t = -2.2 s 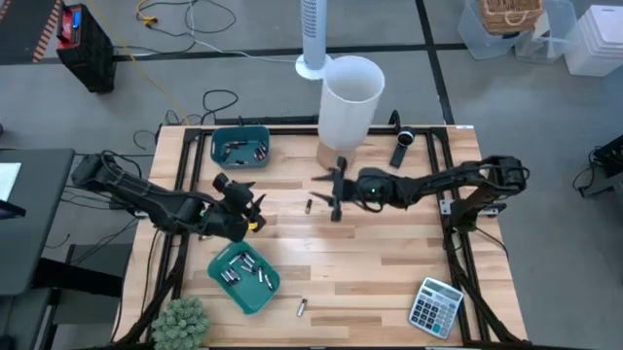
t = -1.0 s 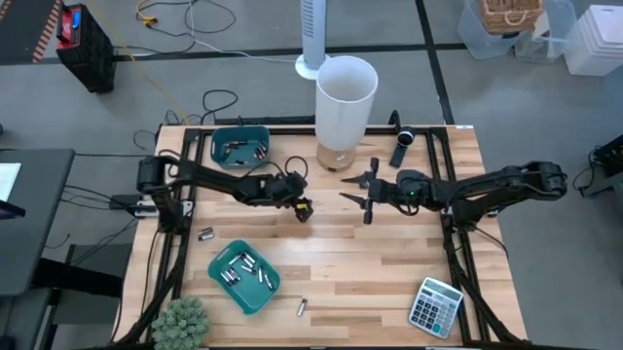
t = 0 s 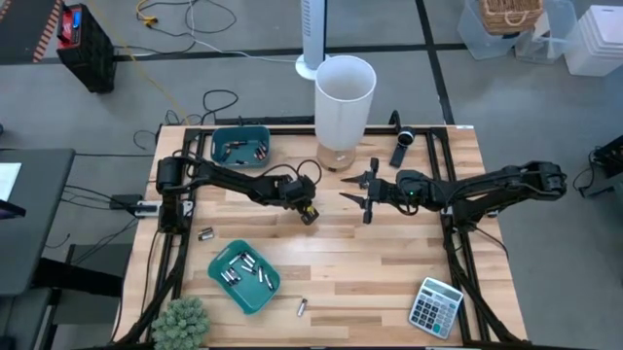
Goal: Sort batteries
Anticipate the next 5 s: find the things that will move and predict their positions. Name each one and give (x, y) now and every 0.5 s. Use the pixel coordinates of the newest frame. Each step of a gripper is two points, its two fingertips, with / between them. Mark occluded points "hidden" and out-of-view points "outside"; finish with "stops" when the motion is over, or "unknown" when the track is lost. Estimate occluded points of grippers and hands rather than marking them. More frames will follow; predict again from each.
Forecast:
robot's left gripper: (304, 206)/(305, 208) (307, 199)/(308, 201) (298, 168)/(300, 170) (267, 134)/(269, 136) (252, 126)/(259, 129) (269, 140)/(277, 147) (273, 167)/(279, 175) (273, 178)/(279, 186) stops
robot's right gripper: (339, 193)/(341, 180) (339, 193)/(341, 180) (339, 193)/(341, 181) (339, 195)/(341, 182) (339, 199)/(340, 186) (341, 201)/(342, 188) (351, 197)/(354, 186) (365, 179)/(372, 172) stops

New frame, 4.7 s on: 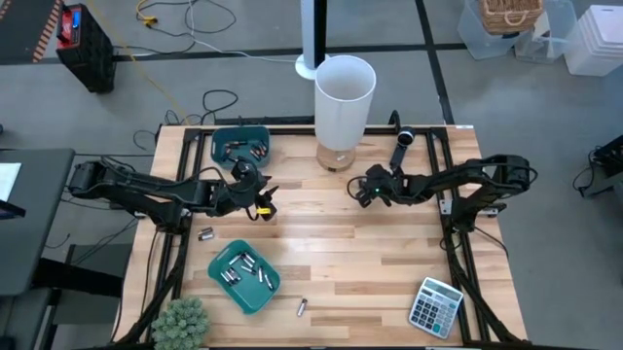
robot's right gripper: (363, 183)/(371, 177) (362, 182)/(370, 177) (371, 179)/(380, 175) (372, 183)/(384, 181) (366, 188)/(379, 184) (365, 195)/(377, 190) (371, 194)/(375, 192) (361, 191)/(361, 191) (357, 193)/(357, 193) (339, 202)/(342, 190) (341, 189)/(344, 177)

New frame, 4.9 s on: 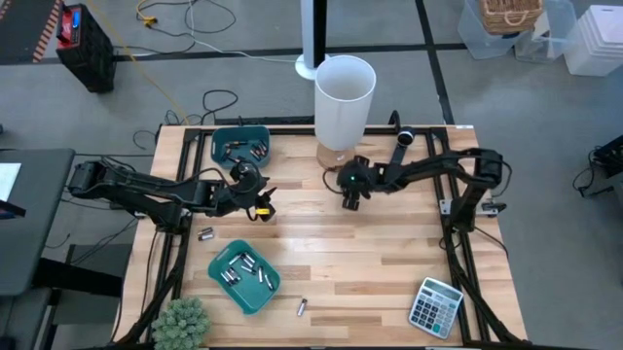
silver battery: hidden hidden hidden hidden hidden (292, 226) (274, 250) (251, 280) (243, 287) stops
robot's left gripper: (271, 179)/(277, 188) (271, 179)/(277, 188) (271, 179)/(277, 188) (271, 179)/(277, 188) (271, 179)/(276, 188) (275, 178)/(281, 187) (261, 177)/(267, 187) (258, 183)/(264, 193) (256, 193)/(262, 203) (260, 200)/(264, 210) (290, 233)/(291, 245)
robot's right gripper: (341, 190)/(344, 178) (340, 189)/(343, 179) (341, 188)/(343, 183) (337, 190)/(337, 189) (331, 197)/(331, 195) (304, 223)/(303, 221) (271, 256)/(270, 254) (258, 286)/(253, 275) (259, 269)/(256, 255) (304, 224)/(306, 212) (338, 203)/(343, 192)

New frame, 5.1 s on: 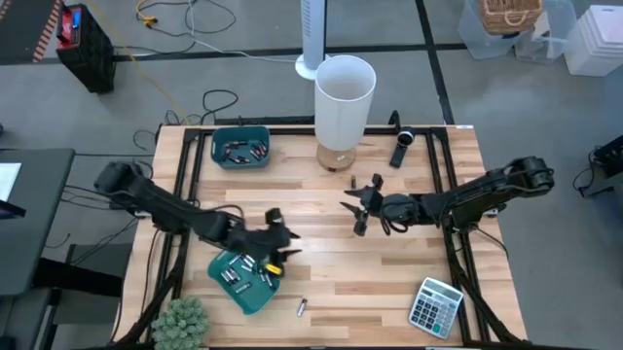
robot's left gripper: (299, 238)/(299, 249) (305, 265)/(307, 281) (299, 290)/(304, 305) (296, 292)/(302, 307) (297, 295)/(302, 310) (299, 297)/(303, 313) (300, 297)/(304, 313) (302, 300)/(306, 316) (300, 294)/(300, 311) (302, 301)/(302, 318) (298, 296)/(299, 311)

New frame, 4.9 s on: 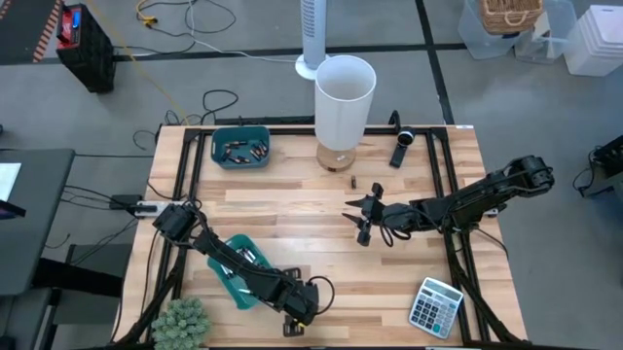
robot's left gripper: (299, 298)/(300, 314) (297, 292)/(298, 301) (298, 290)/(299, 292) (314, 284)/(314, 286) (293, 264)/(294, 267) (237, 269)/(238, 271) (231, 255)/(238, 266) (259, 225)/(267, 237) stops
robot's right gripper: (342, 215)/(346, 204) (342, 215)/(346, 204) (342, 215)/(346, 204) (342, 215)/(346, 204) (342, 215)/(346, 204) (342, 215)/(346, 204) (343, 207)/(348, 197) (349, 178)/(359, 170) (344, 182)/(356, 175) (345, 182)/(357, 175) (349, 185)/(361, 179)

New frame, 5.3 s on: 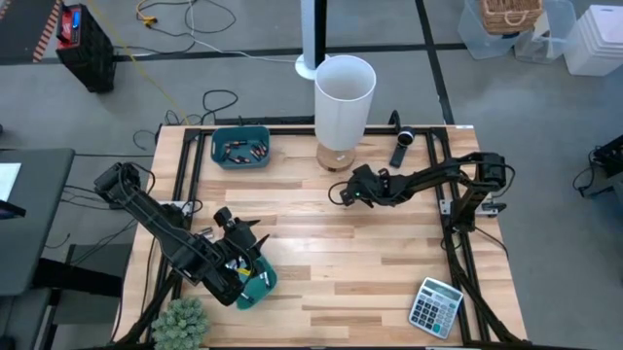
black and copper battery: hidden hidden hidden (316, 195) (285, 174) (253, 152) hidden hidden (257, 156) stops
robot's left gripper: (261, 221)/(269, 234) (261, 221)/(269, 234) (261, 221)/(269, 234) (261, 216)/(270, 228) (258, 203)/(269, 215) (248, 207)/(259, 219) (242, 214)/(251, 228) (244, 209)/(253, 223) (245, 201)/(254, 212) (241, 184)/(250, 192) (233, 186)/(241, 195)
robot's right gripper: (351, 185)/(360, 181) (354, 186)/(355, 185) (352, 188)/(353, 187) (325, 199)/(326, 198) (281, 190)/(281, 189) (249, 157)/(250, 156) (254, 138)/(255, 136) (246, 143)/(254, 132) (245, 150)/(251, 136) (307, 159)/(314, 145) (305, 188)/(308, 172)

